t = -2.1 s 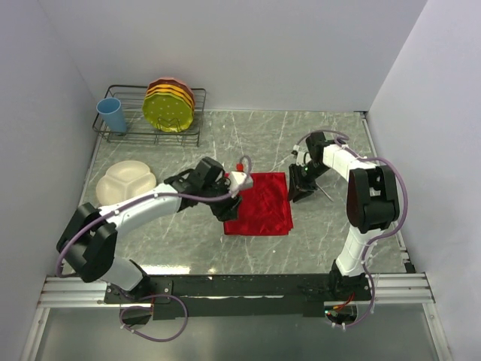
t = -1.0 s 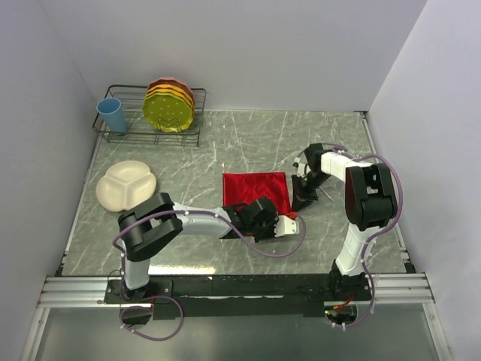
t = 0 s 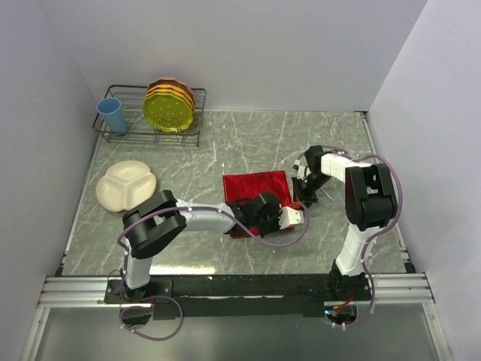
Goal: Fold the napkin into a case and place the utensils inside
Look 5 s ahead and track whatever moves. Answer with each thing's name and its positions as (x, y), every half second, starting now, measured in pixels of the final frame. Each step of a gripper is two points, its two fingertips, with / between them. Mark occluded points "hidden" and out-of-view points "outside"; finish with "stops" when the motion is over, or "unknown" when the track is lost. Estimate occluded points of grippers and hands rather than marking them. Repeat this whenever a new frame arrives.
red cloth napkin: (259, 203) (260, 203) (257, 205) (251, 205) (245, 206) (243, 206) (243, 206) (244, 205) (245, 205) (244, 206) (238, 208)
robot's left gripper: (278, 227)/(279, 229) (281, 220)/(283, 224) (252, 186)/(261, 202) (195, 196)/(204, 208) (193, 185)/(204, 200) (192, 194)/(201, 210) (192, 195)/(201, 211) (192, 195)/(201, 211) (192, 197)/(200, 212) (192, 199)/(201, 213) (181, 183)/(193, 191)
robot's right gripper: (293, 214)/(293, 214) (293, 214)/(293, 214) (287, 221)/(287, 221) (271, 228)/(273, 228) (272, 182)/(282, 178) (273, 187)/(279, 183) (275, 190)/(278, 188) (276, 181)/(276, 181) (279, 185)/(280, 184) (277, 191)/(279, 190) (272, 200)/(273, 200)

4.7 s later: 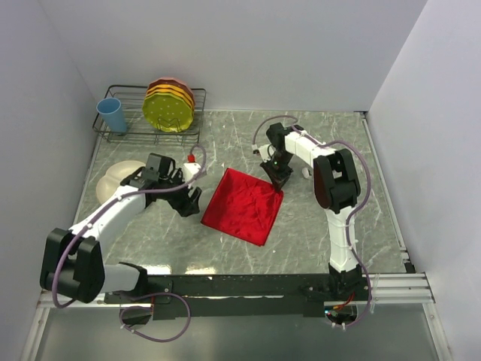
robot's left gripper: (188, 198)/(199, 211) (178, 169)/(195, 179) (176, 121)/(196, 136) (217, 193)/(226, 188) (218, 215)/(227, 205) (212, 215)/(218, 206) (227, 188)/(235, 183) (227, 196)/(236, 186) (229, 191)/(237, 185) (226, 200)/(235, 193) (221, 200)/(229, 191)
robot's right gripper: (276, 192)/(276, 192) (266, 198)/(277, 195) (254, 119)/(272, 111) (233, 185)/(244, 192) (247, 193)/(257, 203) (252, 193)/(262, 203) (244, 177)/(254, 185) (244, 182)/(254, 193) (240, 169)/(249, 180) (217, 163)/(223, 178) (221, 169)/(228, 182)

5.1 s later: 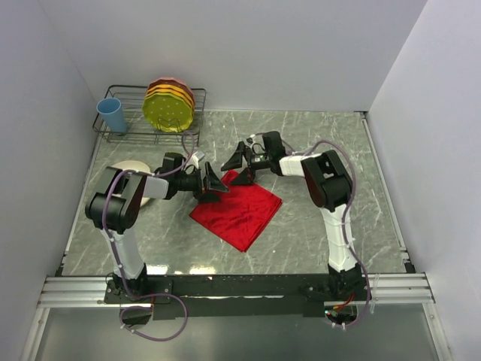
robot's left gripper: (220, 199)/(229, 191) (219, 212)/(227, 205) (211, 216)/(218, 207) (217, 182)/(229, 199) (232, 237)/(232, 247) (240, 243)/(238, 255) (242, 242)/(241, 250) (243, 239)/(243, 242) (243, 212)/(243, 212) (237, 186)/(237, 186) (234, 177)/(234, 177)
robot's right gripper: (222, 169)/(229, 182) (238, 190)/(248, 200) (249, 195)/(257, 207) (255, 178)/(268, 181) (263, 185)/(280, 187) (263, 184)/(281, 186) (263, 185)/(280, 186) (262, 185)/(279, 186) stops

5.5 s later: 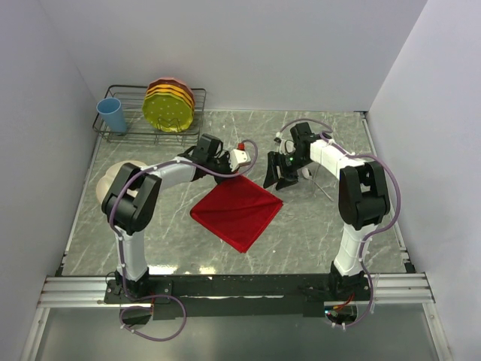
robot's left gripper: (235, 178)/(235, 178) (235, 176)/(235, 176) (233, 175)/(233, 175) (207, 151)/(214, 158) (225, 206)/(228, 206) (230, 209)/(232, 207) (223, 211)/(224, 209) (221, 212)/(222, 210) (223, 210)/(226, 208) (223, 211)/(226, 209) (211, 211)/(214, 208)
robot's right gripper: (264, 187)/(276, 188) (265, 187)/(276, 188) (265, 187)/(276, 188) (262, 182)/(272, 183) (244, 203)/(247, 203) (233, 204)/(234, 205) (242, 207)/(244, 208) (262, 204)/(263, 205) (255, 194)/(256, 195) (252, 203)/(254, 204) (255, 205)/(256, 206)

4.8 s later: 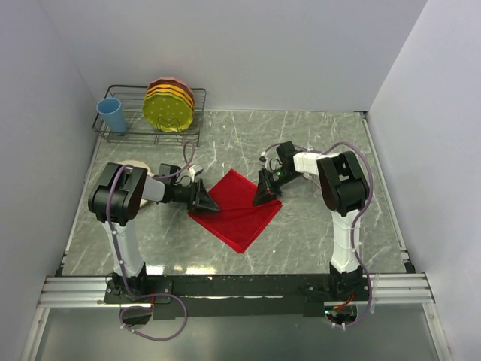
red cloth napkin: (236, 211) (235, 211) (235, 211) (234, 215) (232, 222) (232, 224) (232, 226) (232, 227) (232, 228) (232, 227) (233, 224)
robot's left gripper: (216, 212)/(219, 209) (208, 192)/(211, 192) (202, 180)/(208, 182) (210, 180)/(217, 182) (228, 184)/(233, 186) (239, 190)/(240, 190) (241, 192)/(241, 192) (242, 193)/(242, 193) (242, 193)/(242, 193) (236, 190)/(238, 195) (207, 193)/(211, 199)
robot's right gripper: (254, 204)/(255, 204) (253, 220)/(254, 221) (253, 176)/(264, 175) (257, 198)/(265, 197) (256, 225)/(265, 226) (265, 196)/(276, 196) (255, 184)/(266, 186) (247, 189)/(254, 190) (247, 192)/(250, 192) (249, 194)/(249, 194) (248, 187)/(248, 187)

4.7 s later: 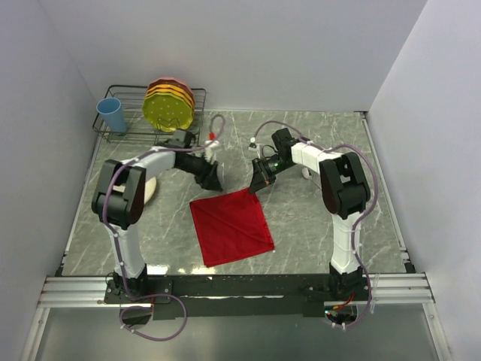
red cloth napkin: (232, 227) (234, 223) (234, 222) (236, 192) (240, 125) (239, 144) (237, 175) (235, 203) (232, 208) (231, 210) (230, 213)
robot's left gripper: (220, 184)/(224, 191) (206, 196)/(209, 202) (200, 197)/(201, 199) (199, 191)/(199, 191) (202, 114)/(202, 114) (202, 182)/(202, 182) (202, 210)/(202, 210) (200, 223)/(201, 228) (200, 187)/(207, 199) (207, 178)/(211, 184) (205, 215)/(207, 218)
robot's right gripper: (249, 193)/(249, 193) (250, 189)/(250, 189) (251, 190)/(251, 190) (254, 184)/(254, 184) (267, 113)/(267, 113) (259, 186)/(259, 186) (259, 214)/(259, 214) (262, 238)/(258, 222) (265, 186)/(271, 176) (264, 176)/(269, 174) (262, 191)/(265, 190)

